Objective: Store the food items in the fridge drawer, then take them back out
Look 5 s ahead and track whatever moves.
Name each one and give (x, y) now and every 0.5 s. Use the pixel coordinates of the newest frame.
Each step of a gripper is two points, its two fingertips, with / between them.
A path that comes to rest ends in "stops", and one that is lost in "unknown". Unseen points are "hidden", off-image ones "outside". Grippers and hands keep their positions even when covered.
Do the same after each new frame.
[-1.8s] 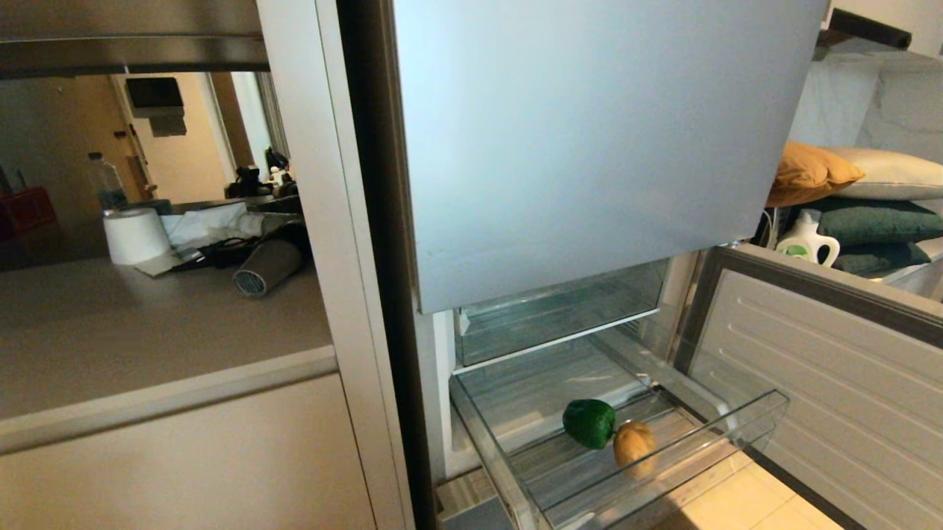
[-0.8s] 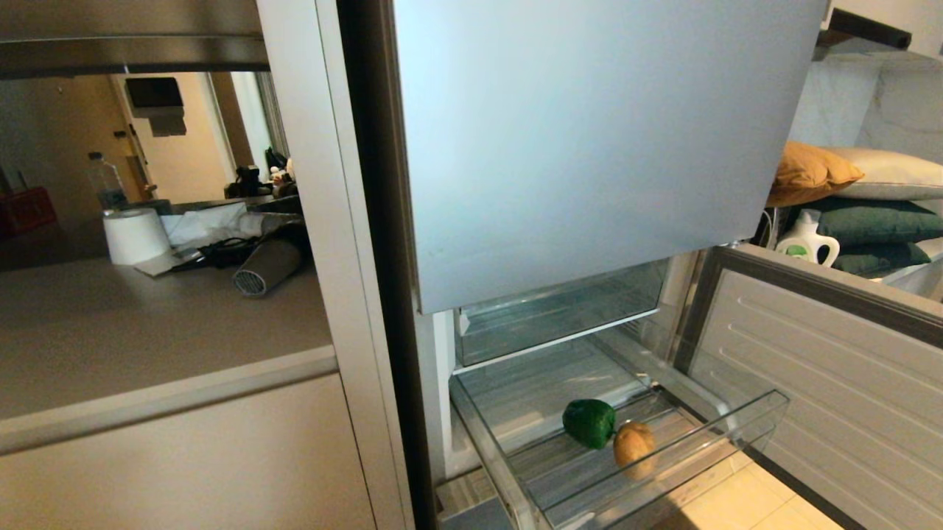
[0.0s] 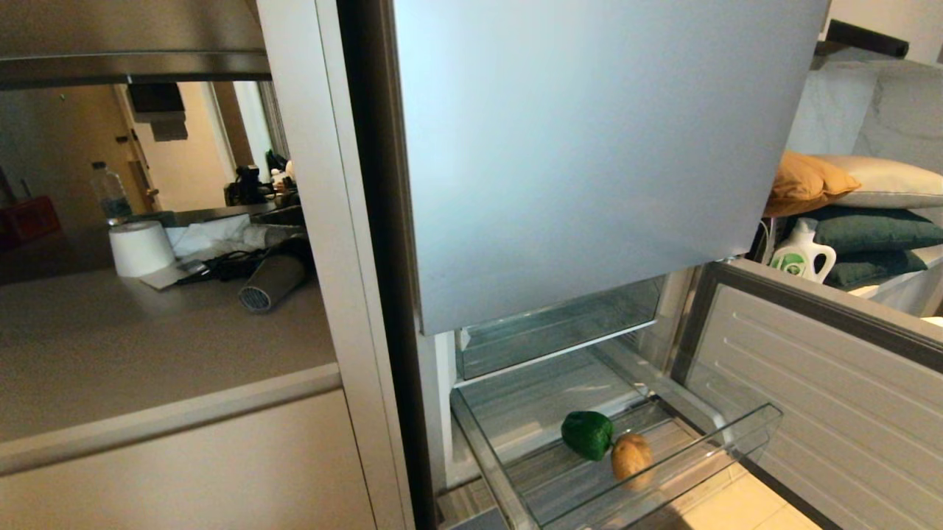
robot's right gripper: outside outside outside outside outside (924, 426)/(926, 425) (711, 384)/(713, 384) (636, 410)/(637, 409) (613, 423)/(635, 414) (590, 420)/(626, 402) (579, 417)/(618, 395)

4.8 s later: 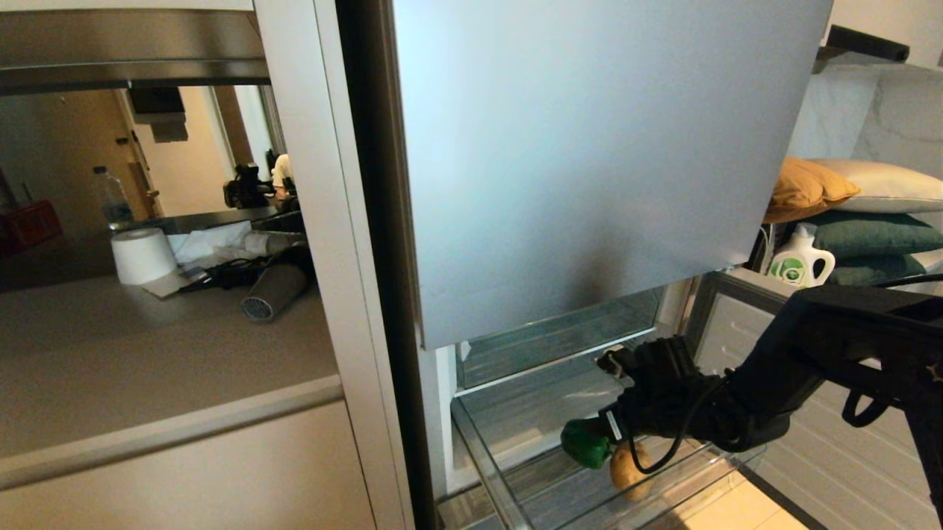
robot's right gripper: (583, 417)/(621, 397) (575, 418)/(614, 396) (577, 430)/(616, 405) (584, 440)/(623, 411) (580, 426)/(619, 397) (581, 425)/(621, 395) (593, 430)/(634, 400) (587, 432)/(628, 400) (576, 436)/(615, 403) (568, 430)/(606, 399) (564, 429)/(602, 398)

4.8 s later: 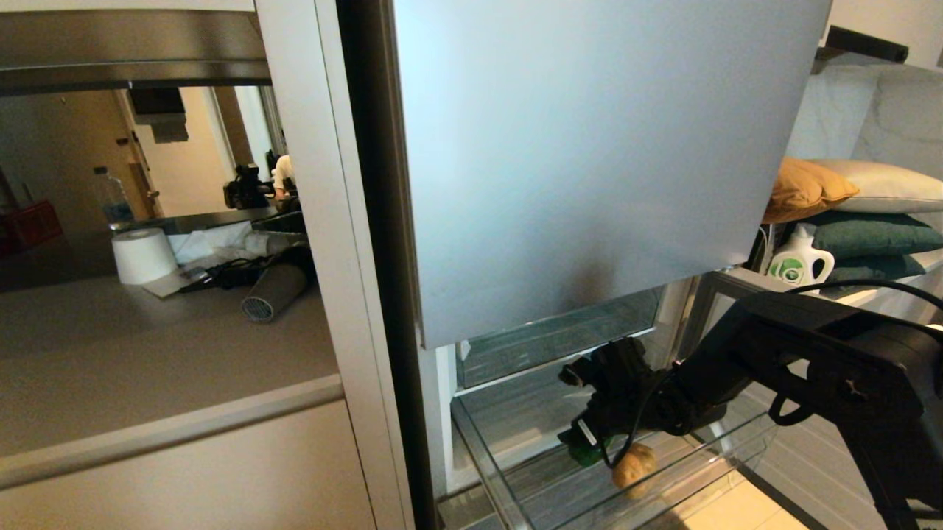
robot's right gripper: (563, 428)/(602, 397) (569, 438)/(607, 406) (576, 438)/(614, 405) (585, 439)/(624, 406) (598, 432)/(639, 401) (600, 433)/(641, 402) (595, 428)/(636, 399) (614, 421)/(657, 394) (599, 420)/(641, 391) stops

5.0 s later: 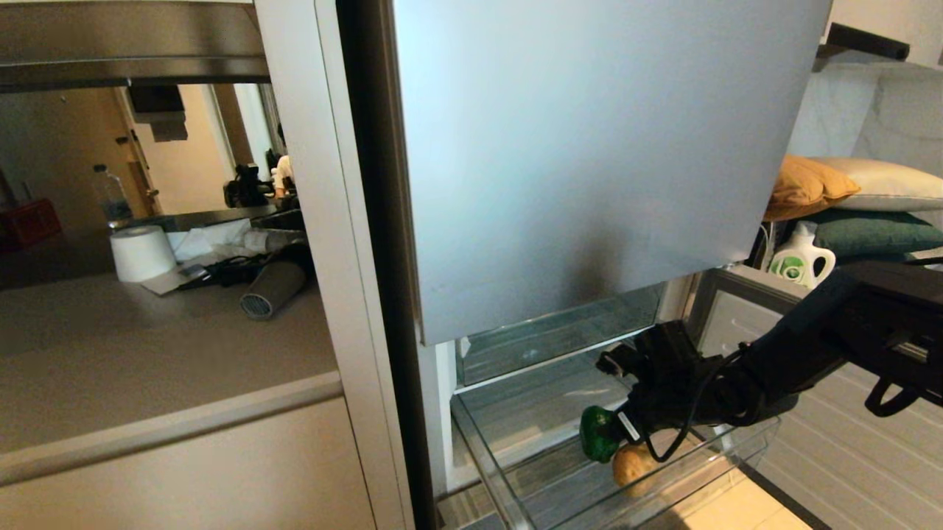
robot's right gripper: (601, 423)/(643, 391) (599, 421)/(641, 388) (598, 417)/(639, 385) (590, 413)/(631, 382) (578, 404)/(618, 374) (577, 411)/(617, 383) (579, 414)/(619, 387) (580, 418)/(620, 391) (585, 417)/(617, 395) (589, 417)/(617, 398) (586, 409)/(613, 389)

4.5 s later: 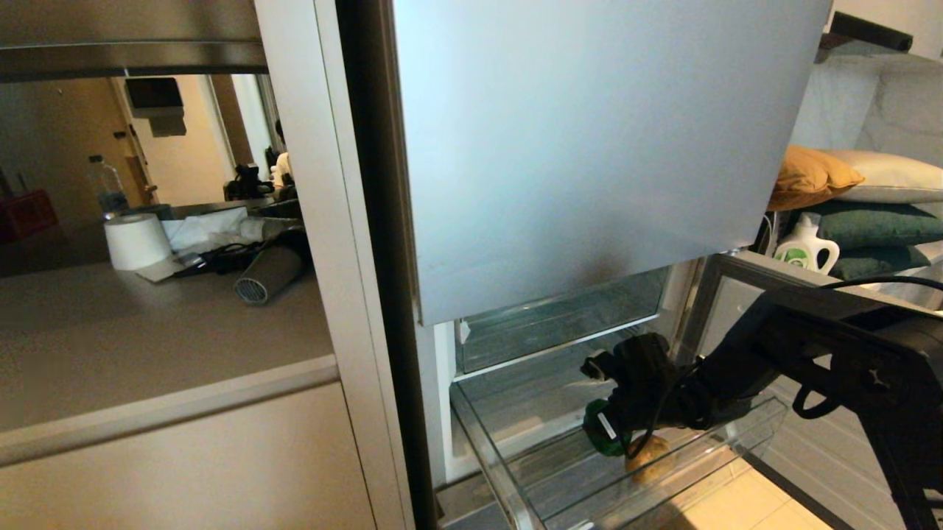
green bell pepper: (607, 427) (605, 416) (604, 406) (616, 406) (656, 427) (672, 438) (677, 458) (678, 488) (567, 450) (458, 393) (408, 306)
brown potato: (647, 458) (647, 458) (647, 458) (647, 458) (646, 458) (644, 459) hidden hidden hidden hidden (840, 529)
robot's right gripper: (589, 417)/(617, 398) (585, 409)/(613, 389) (576, 397)/(605, 375) (591, 392)/(623, 368) (632, 411)/(669, 386) (643, 417)/(682, 394) (647, 425)/(686, 399) (646, 474)/(682, 437) (565, 489)/(598, 432) (420, 374)/(468, 338) (383, 281)/(434, 266)

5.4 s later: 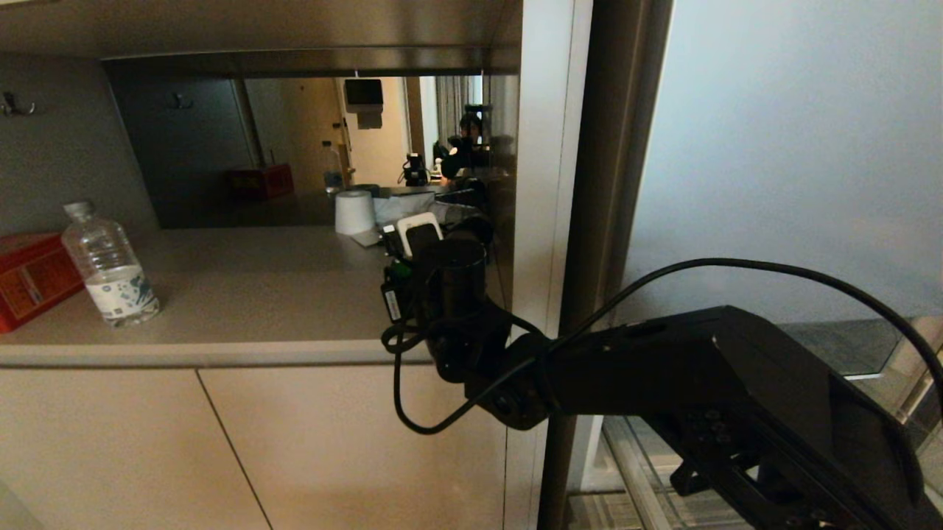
green bell pepper: (411, 287) (419, 281) (421, 283) (420, 283) (416, 281) (413, 281) (413, 281) (413, 281) (403, 282) (330, 292) (171, 327)
brown potato: hidden hidden hidden hidden hidden hidden hidden hidden hidden (743, 499) (620, 453)
robot's right gripper: (395, 260)/(443, 248) (407, 264)/(452, 251) (413, 267)/(459, 254) (408, 270)/(465, 253) (405, 264)/(467, 247) (387, 263)/(451, 244) (425, 355)/(432, 351) (580, 394)/(582, 393) (696, 410)/(698, 410) (747, 416)/(749, 415) (743, 427)/(745, 427)

